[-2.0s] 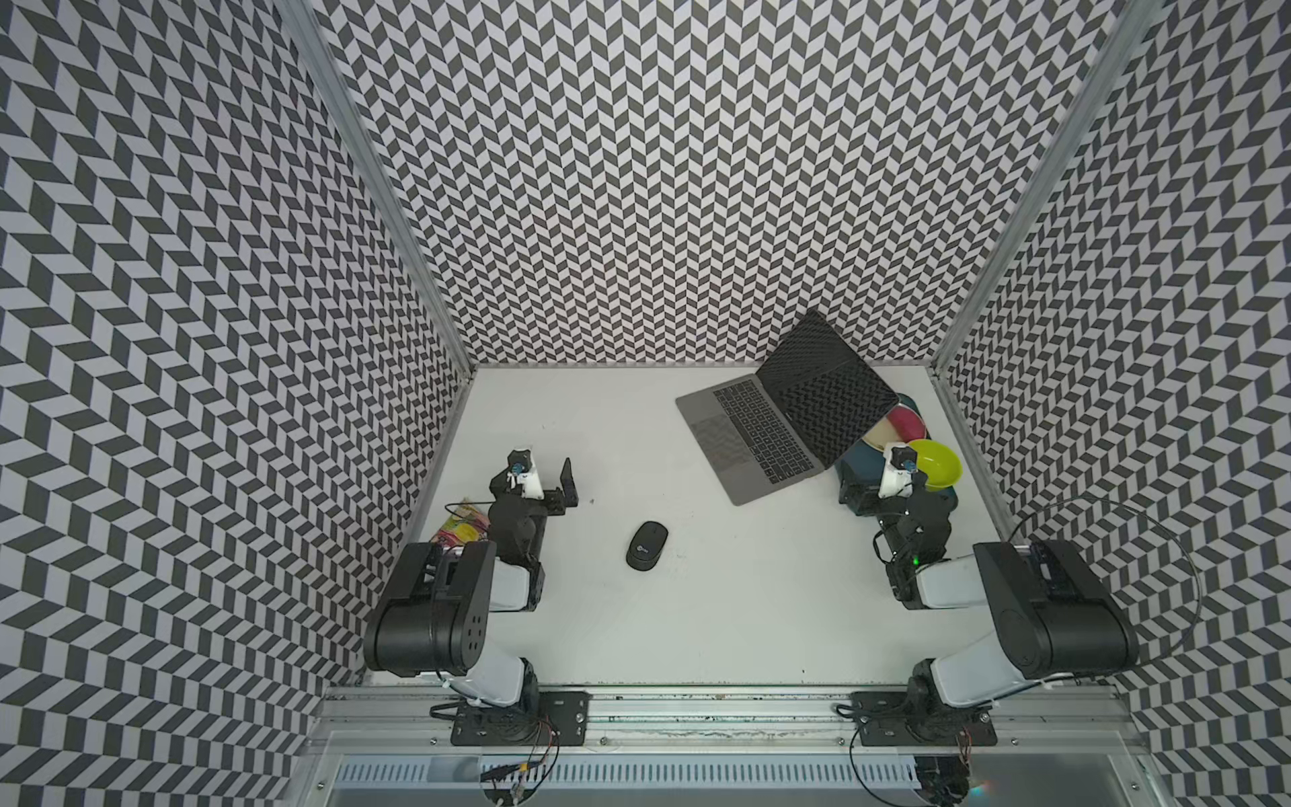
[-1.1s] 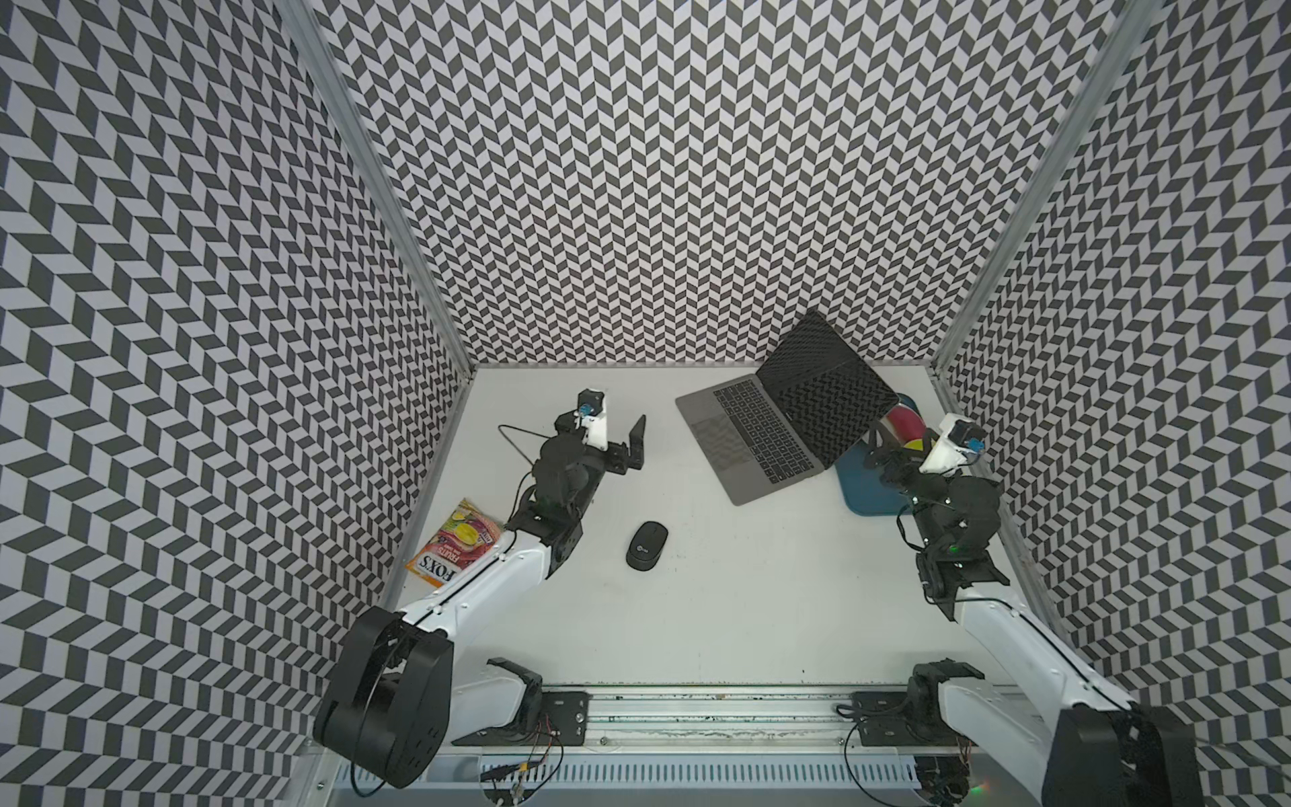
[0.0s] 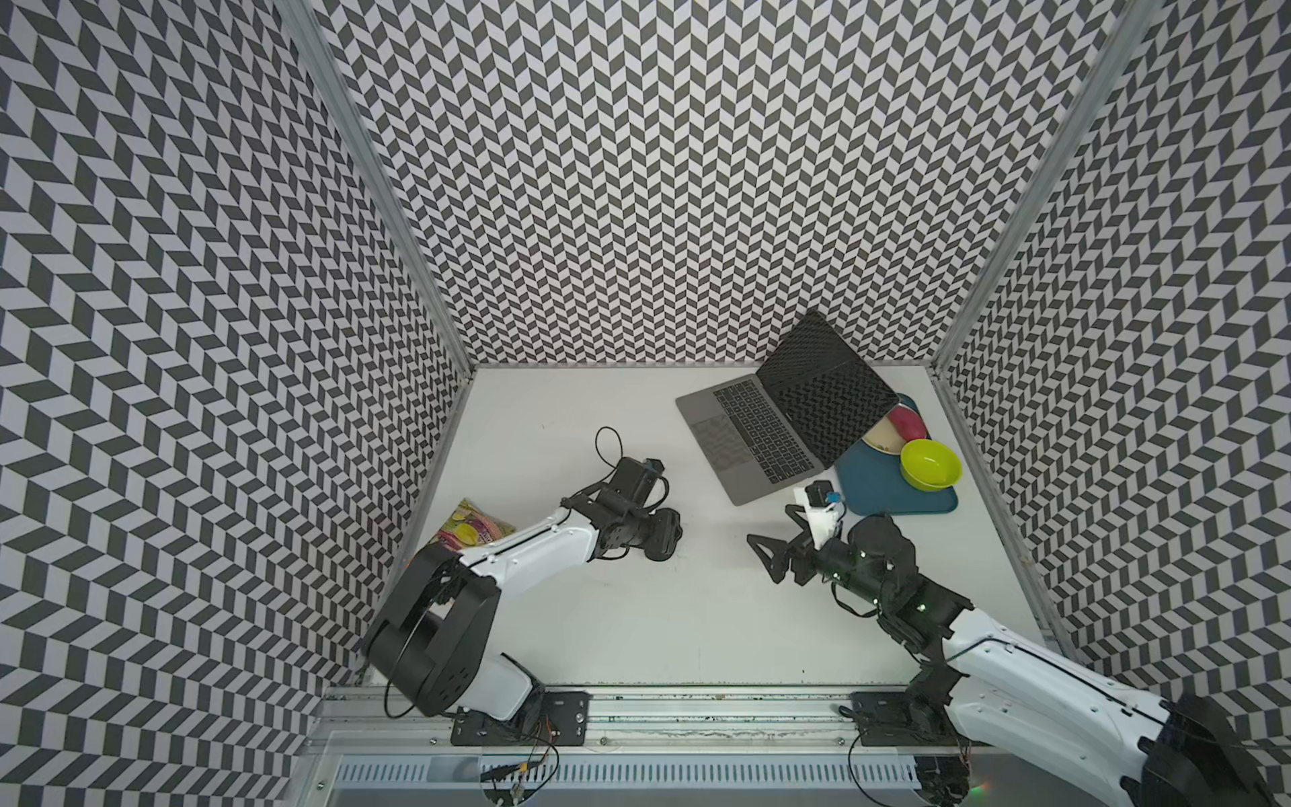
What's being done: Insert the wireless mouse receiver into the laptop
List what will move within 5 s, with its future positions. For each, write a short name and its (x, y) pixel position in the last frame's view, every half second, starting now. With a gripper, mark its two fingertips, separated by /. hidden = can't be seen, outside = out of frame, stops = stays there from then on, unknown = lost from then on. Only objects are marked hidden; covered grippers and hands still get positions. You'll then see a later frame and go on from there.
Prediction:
black wireless mouse: (662, 535) (698, 508) (704, 504) (705, 501) (704, 498) (698, 496) (706, 510) (704, 510) (701, 519) stops
robot's left gripper: (650, 528)/(678, 532) (695, 508)/(710, 498) (701, 505)/(713, 494) (699, 497)/(710, 485) (701, 503)/(712, 492) (696, 491)/(705, 492) (709, 501)/(714, 511) (707, 504)/(713, 514) stops
robot's right gripper: (748, 538)/(784, 511) (714, 554)/(749, 519) (695, 539)/(725, 507) (702, 522)/(714, 510) (695, 542)/(731, 510) (708, 537)/(723, 510) (703, 540)/(700, 523) (700, 537)/(697, 525) (699, 548)/(695, 536) stops

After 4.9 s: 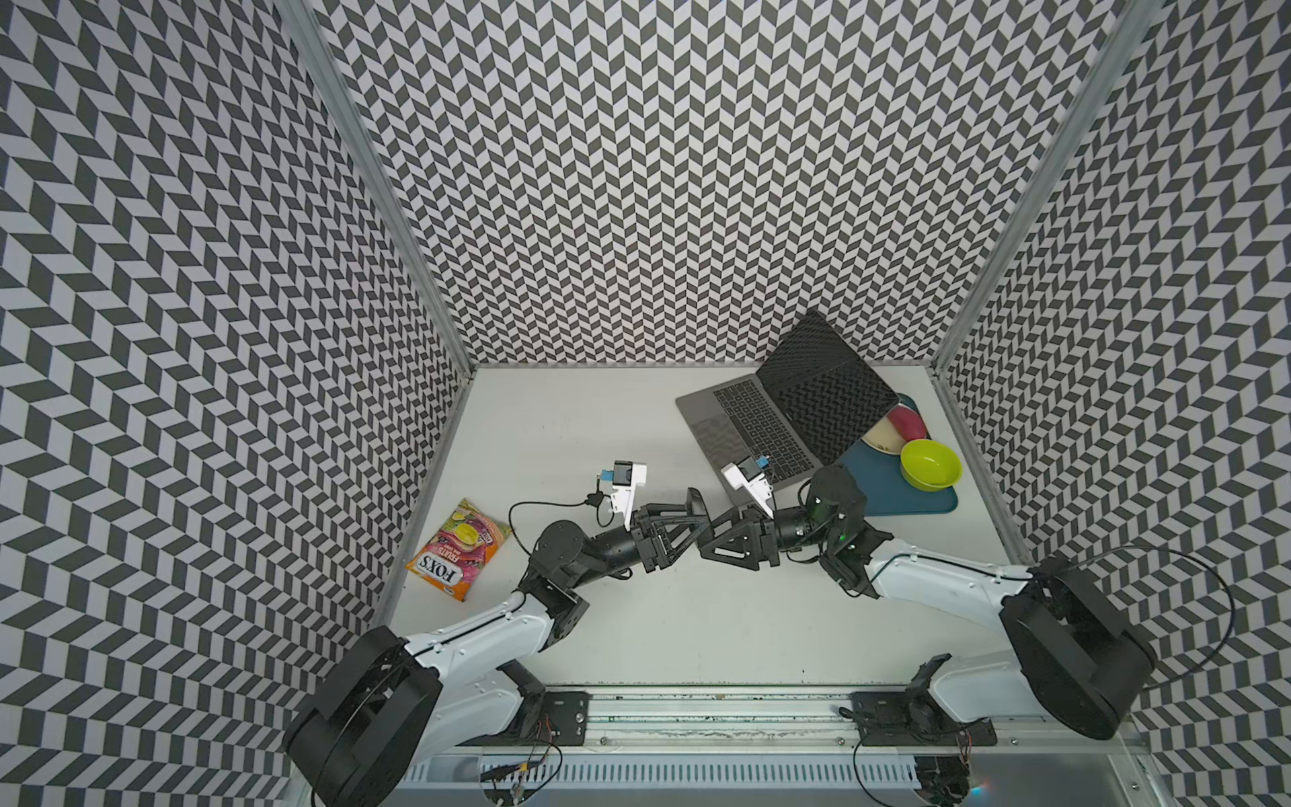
black wireless mouse: (698, 516) (693, 526) (687, 535) (681, 543) (675, 547) (669, 552) (666, 555) (664, 552) (664, 543) (664, 550) (664, 559)
black mouse battery cover: hidden hidden hidden hidden hidden hidden (678, 563) (676, 560) (682, 544) (693, 541) (737, 530)
robot's left gripper: (702, 511)/(708, 521) (687, 511)/(708, 513) (684, 529)/(696, 525) (670, 528)/(678, 525) (659, 538)/(668, 535) (657, 548)/(667, 546) (658, 548)/(668, 545) (659, 546)/(669, 544) (658, 538)/(668, 536) (656, 544)/(666, 541) (629, 553)/(659, 542)
robot's right gripper: (700, 550)/(695, 539) (689, 555)/(699, 539) (685, 566)/(703, 543) (699, 547)/(729, 531) (694, 545)/(705, 551) (681, 549)/(689, 555) (680, 554)/(689, 561) (675, 551)/(683, 558) (679, 540)/(683, 547) (684, 537)/(685, 541) (762, 473)/(783, 484)

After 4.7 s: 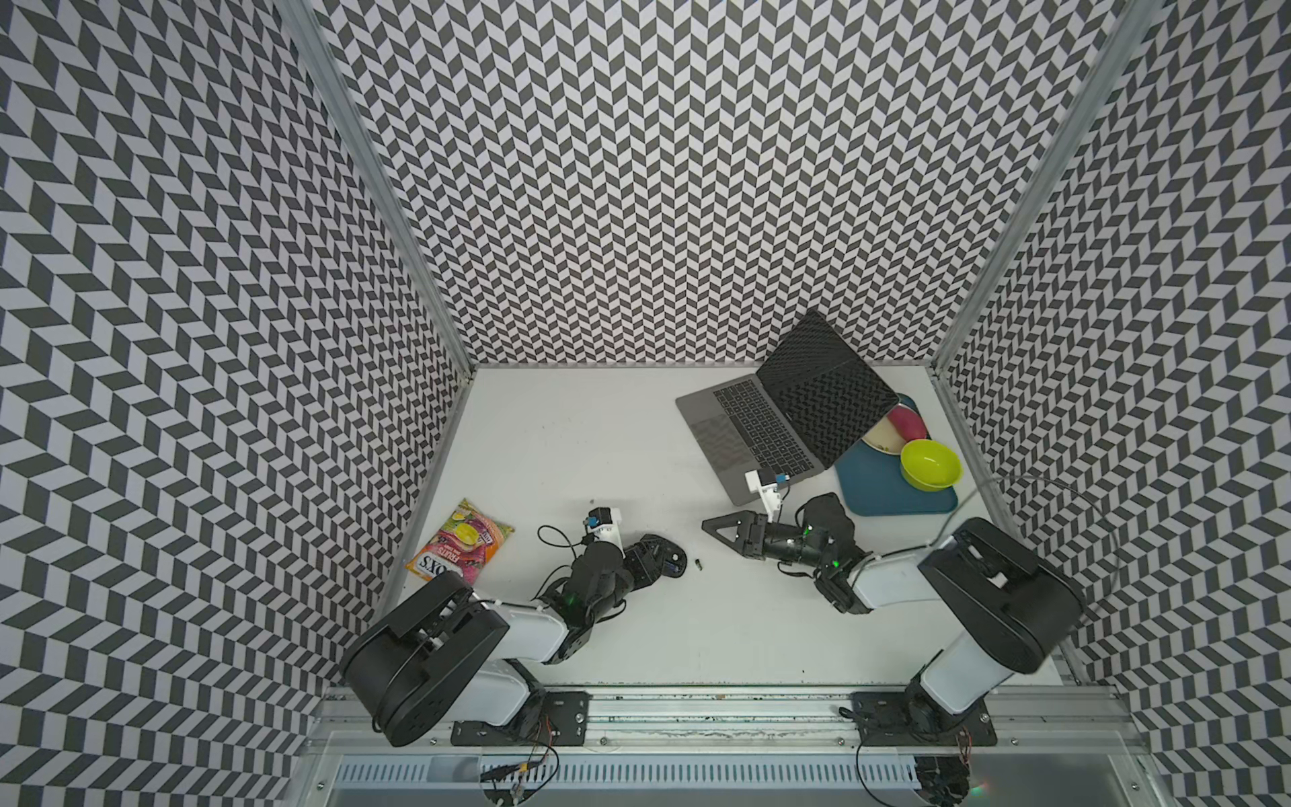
open gray laptop: (787, 410) (787, 410) (782, 410) (769, 410) (717, 431) stops
black mouse battery cover: (710, 527) (754, 533) (781, 537) (781, 537) (781, 537) (781, 537) hidden hidden hidden hidden (781, 537)
robot's left gripper: (648, 548)/(664, 542) (624, 540)/(658, 530) (643, 523)/(677, 520) (650, 521)/(684, 522) (657, 528)/(693, 533) (624, 510)/(662, 510) (621, 519)/(659, 519) (621, 522)/(658, 522) (627, 527)/(662, 527) (651, 518)/(671, 517) (678, 461)/(679, 468)
robot's right gripper: (704, 523)/(709, 528) (810, 445)/(837, 461) (835, 426)/(865, 434) (823, 416)/(826, 416) (768, 450)/(789, 447) (740, 523)/(762, 519) (697, 564)/(714, 558) (692, 562)/(703, 558) (693, 558)/(697, 556) (707, 514)/(710, 514) (711, 455)/(713, 455)

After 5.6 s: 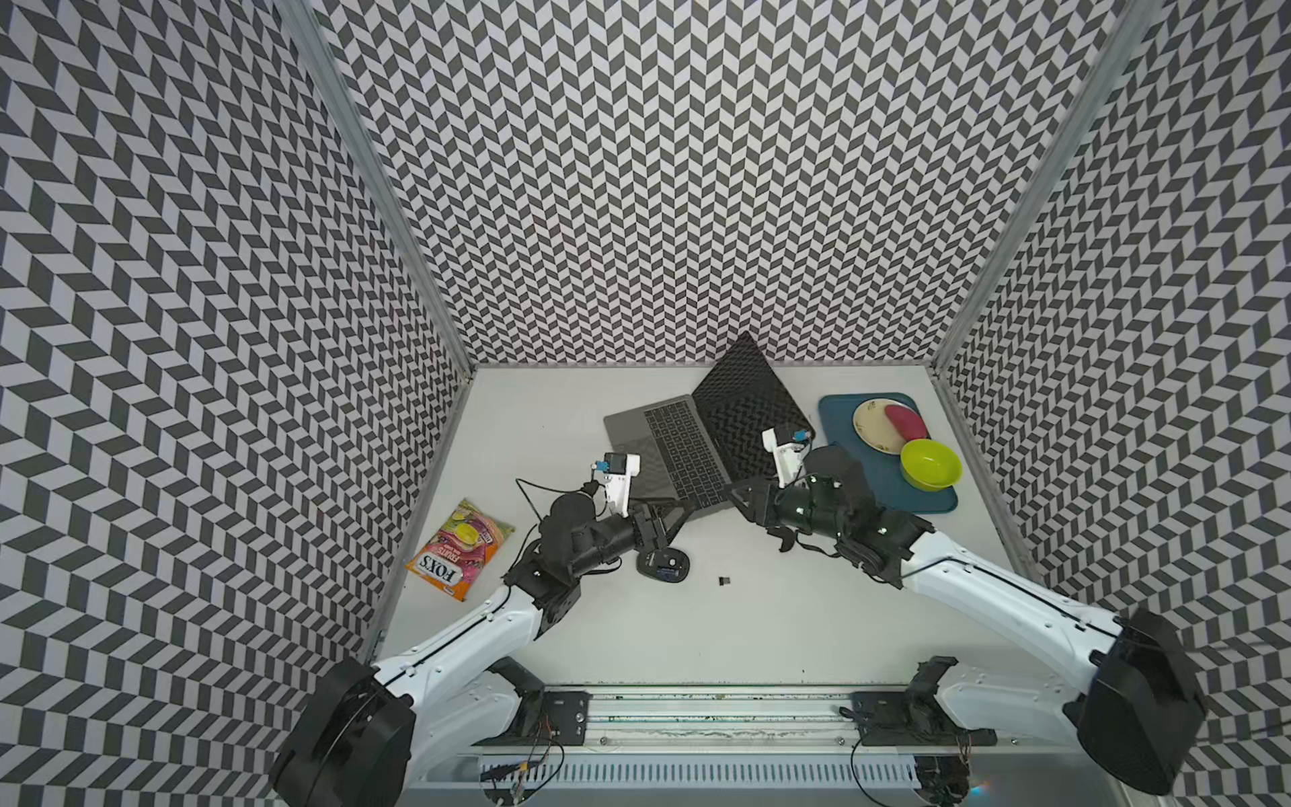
small USB receiver: (724, 581) hidden hidden hidden hidden hidden hidden hidden hidden (710, 521) (709, 519)
robot's left gripper: (676, 501)/(693, 505) (654, 527)/(679, 530) (650, 528)/(677, 532) (647, 526)/(675, 530) (645, 525)/(673, 528) (644, 523)/(673, 527) (638, 484)/(670, 483) (630, 391)/(662, 393) (633, 399)/(661, 403) stops
robot's right gripper: (723, 491)/(736, 490) (715, 585)/(739, 577) (702, 596)/(729, 590) (692, 581)/(718, 574) (708, 582)/(724, 573) (711, 576)/(720, 571) (723, 579)/(730, 575) (730, 537)/(737, 533) (727, 525)/(733, 521) stops

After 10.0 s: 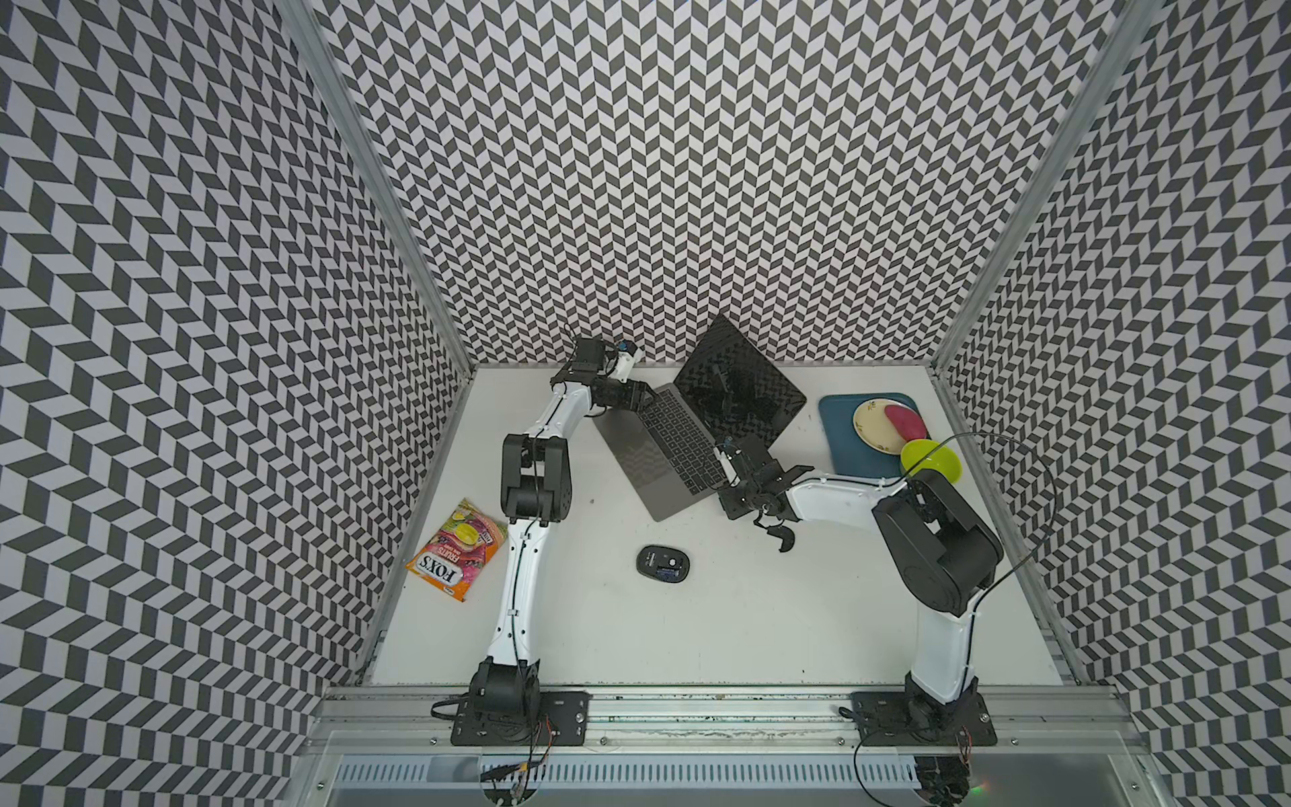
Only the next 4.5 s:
black mouse battery cover: (781, 537) (781, 537) (781, 537) (781, 537) (781, 537) (781, 537) (781, 537) (779, 536) (776, 524) (749, 504)
robot's left gripper: (639, 394)/(658, 397) (638, 394)/(657, 398) (638, 395)/(657, 398) (638, 395)/(656, 397) (637, 395)/(656, 398) (633, 395)/(655, 397) (605, 367)/(638, 371) (598, 415)/(634, 418) (615, 446)/(651, 464) (656, 470)/(685, 490)
robot's right gripper: (730, 492)/(735, 490) (732, 488)/(738, 485) (727, 491)/(747, 481) (717, 491)/(744, 492) (709, 485)/(734, 488) (718, 487)/(746, 489) (781, 524)/(810, 528) (786, 537)/(800, 538) (786, 530)/(788, 530) (778, 490)/(780, 489)

